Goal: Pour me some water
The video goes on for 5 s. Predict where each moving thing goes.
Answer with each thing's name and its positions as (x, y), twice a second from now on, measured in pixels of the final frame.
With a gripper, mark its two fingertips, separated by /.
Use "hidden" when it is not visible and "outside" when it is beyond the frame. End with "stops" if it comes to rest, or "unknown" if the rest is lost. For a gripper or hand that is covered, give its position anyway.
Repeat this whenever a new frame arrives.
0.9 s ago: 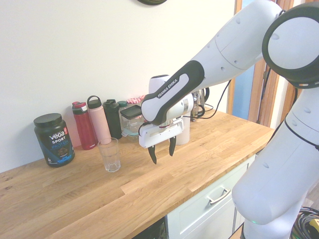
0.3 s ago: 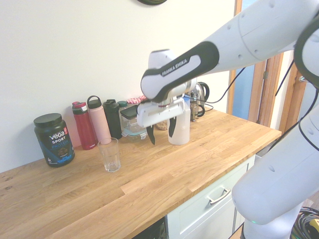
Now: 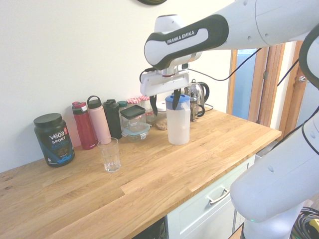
plastic pitcher with blue lid: (178, 119) (178, 119) (178, 119) (178, 119) (178, 119) (178, 119) (178, 119) (173, 114) (159, 112) (150, 126) (143, 136)
robot gripper: (157, 116)/(174, 110) (175, 99)/(192, 97) (177, 106)/(194, 103) (175, 112)/(192, 108) (175, 115)/(191, 111) (179, 115)/(190, 111) (182, 114)/(188, 111) (178, 107)/(184, 104) (167, 101)/(172, 99) (157, 112)/(160, 109) (149, 120)/(151, 116)

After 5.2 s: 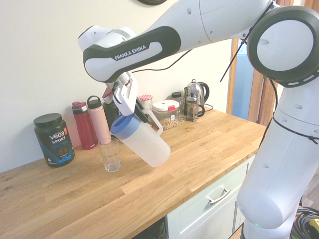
plastic pitcher with blue lid: (142, 139) (142, 138) (141, 137) (141, 136) (140, 135) (140, 134) (141, 117) (163, 118) (170, 116) (173, 117) (176, 120)
robot gripper: (146, 122)/(148, 118) (146, 122)/(147, 117) (144, 121)/(146, 116) (143, 120)/(145, 116) (142, 119)/(143, 115) (142, 118)/(143, 114) (150, 100)/(152, 97) (173, 107)/(177, 104) (181, 110)/(186, 107) (182, 113)/(187, 110) (185, 116)/(190, 112)

